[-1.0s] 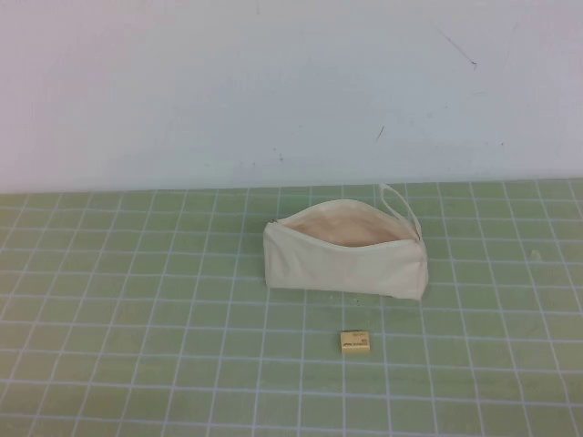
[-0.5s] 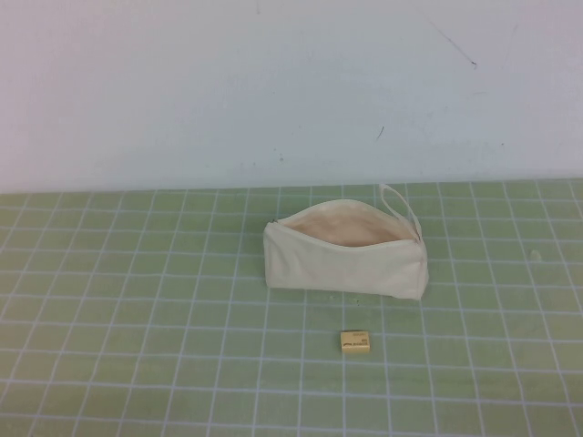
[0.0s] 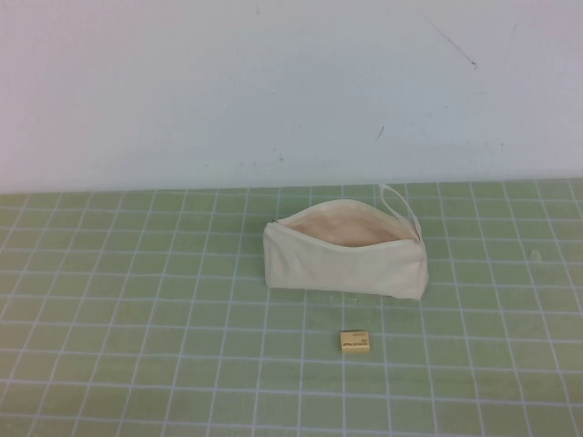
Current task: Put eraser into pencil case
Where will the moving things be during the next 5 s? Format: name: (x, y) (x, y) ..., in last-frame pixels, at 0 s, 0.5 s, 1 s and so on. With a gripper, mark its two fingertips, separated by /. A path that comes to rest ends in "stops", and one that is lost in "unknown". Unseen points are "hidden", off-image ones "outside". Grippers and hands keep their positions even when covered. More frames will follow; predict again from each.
small yellow eraser: (355, 341) (355, 341) (355, 341) (355, 341) (355, 341) (355, 341) (355, 341) (354, 337) (347, 320) hidden (341, 242)
robot's right gripper: outside outside outside outside (517, 229)/(517, 229) (381, 286)/(381, 286) (331, 342)/(370, 331) (336, 347)/(368, 340) (312, 298)/(339, 290) (318, 187)/(344, 179) (322, 194)/(357, 186)

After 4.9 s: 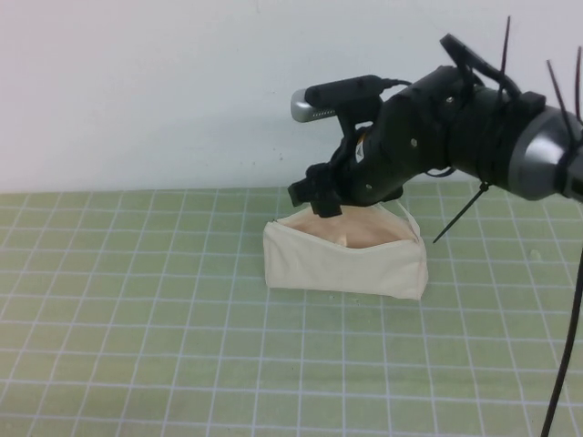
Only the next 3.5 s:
robot's right gripper: (317, 202)/(352, 193) (401, 125)/(404, 124) (543, 224)/(543, 224) outside outside outside outside outside

